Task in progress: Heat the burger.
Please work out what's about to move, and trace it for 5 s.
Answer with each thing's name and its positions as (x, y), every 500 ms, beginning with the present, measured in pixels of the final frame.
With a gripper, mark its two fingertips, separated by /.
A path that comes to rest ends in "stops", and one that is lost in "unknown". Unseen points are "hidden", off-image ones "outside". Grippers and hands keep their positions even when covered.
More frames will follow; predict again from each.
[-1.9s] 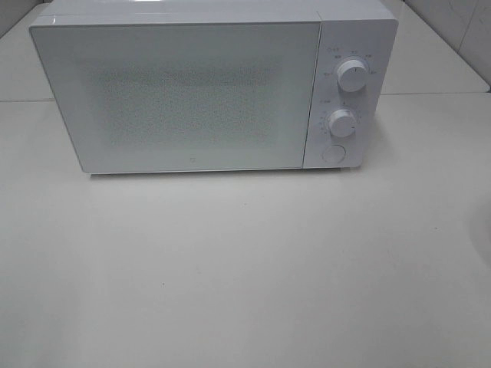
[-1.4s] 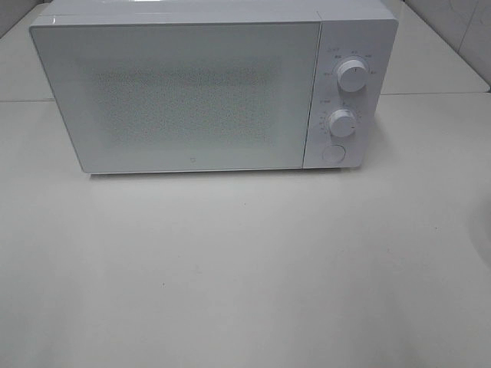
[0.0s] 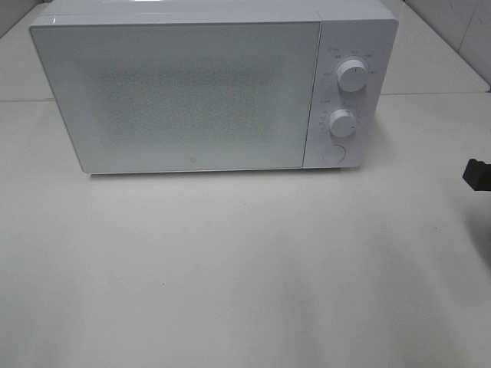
white microwave door: (184, 99) (184, 99) (184, 99) (184, 99) (184, 99) (184, 99) (184, 99) (184, 99) (184, 99) (184, 99) (174, 120)
right gripper: (464, 176)/(470, 162) (414, 191)/(420, 177) (364, 206)/(371, 192) (353, 192)/(358, 181) (342, 178)/(344, 171) (333, 165)/(333, 160) (332, 158)/(332, 152) (332, 156)/(332, 152) (330, 156)/(330, 151) stops

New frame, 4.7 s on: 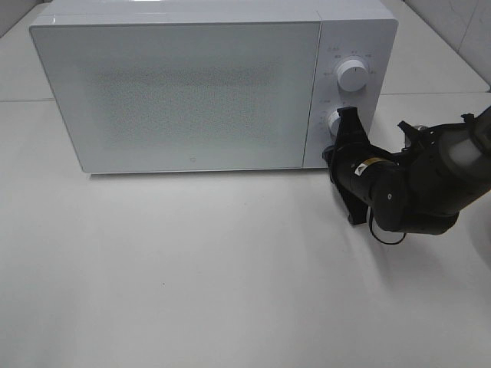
white microwave door: (184, 99) (167, 134) (138, 159) (112, 176) stops
right gripper: (328, 156)/(328, 151) (328, 156)/(328, 151) (328, 156)/(328, 150) (328, 155)/(328, 150) (329, 159)/(329, 154) (328, 173)/(328, 165) (305, 196)/(306, 179) (349, 271)/(342, 258) (431, 256)/(423, 245) (474, 250)/(466, 241) outside

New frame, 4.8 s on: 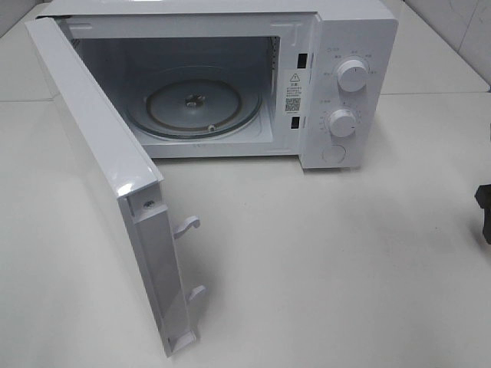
burger: hidden hidden hidden hidden hidden hidden hidden (442, 182) (357, 175) (298, 168) (240, 161)
pink plate: hidden hidden hidden hidden hidden hidden hidden (456, 222) (383, 211) (325, 201) (266, 191)
right gripper: outside outside outside outside outside outside outside outside (413, 197)/(411, 184) (354, 185)/(350, 173) (294, 173)/(290, 161)

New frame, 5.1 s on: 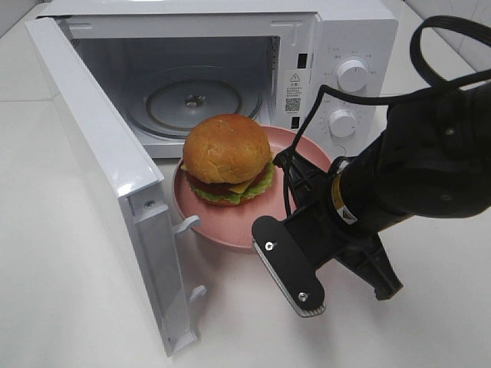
burger: (228, 159) (205, 149) (210, 141) (205, 129) (194, 112) (182, 98) (168, 90) (163, 85) (168, 79) (173, 75) (172, 75)
pink plate: (255, 189) (233, 178) (233, 168) (225, 154) (212, 138) (198, 124) (185, 117) (180, 110) (185, 103) (189, 100) (187, 98)
right gripper: (282, 170)/(278, 159) (257, 154)/(253, 143) (258, 144)/(255, 134) (251, 130)/(248, 119) (237, 112)/(234, 101) (224, 97)/(221, 86) (208, 91)/(205, 81) (201, 88)/(198, 78) (204, 85)/(202, 75) stops

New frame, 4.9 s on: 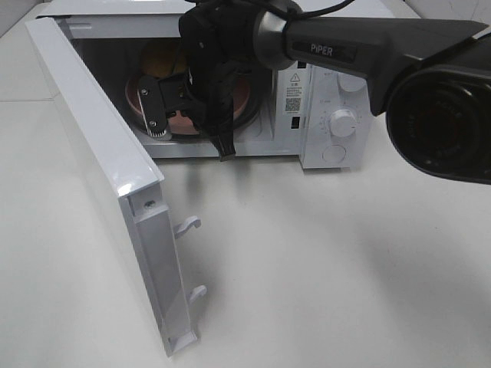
right gripper: (205, 84)/(203, 74) (202, 84)/(200, 74) (200, 84)/(198, 74) (199, 94)/(197, 74) (201, 100)/(198, 73) (202, 105)/(199, 73) (204, 110)/(201, 73) (212, 119)/(209, 80) (223, 133)/(219, 90) (249, 160)/(245, 112) (296, 184)/(292, 132)

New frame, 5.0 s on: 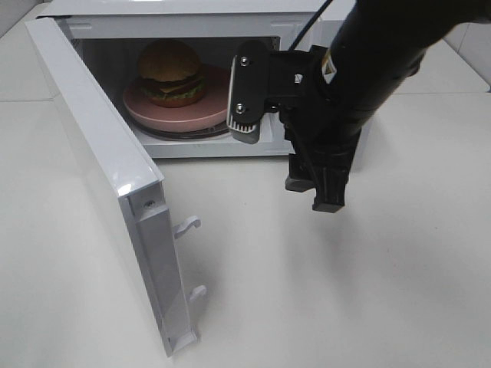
right gripper: (296, 184)/(292, 132) (372, 240)/(379, 169) (447, 216)/(456, 182) outside outside outside outside outside outside outside outside

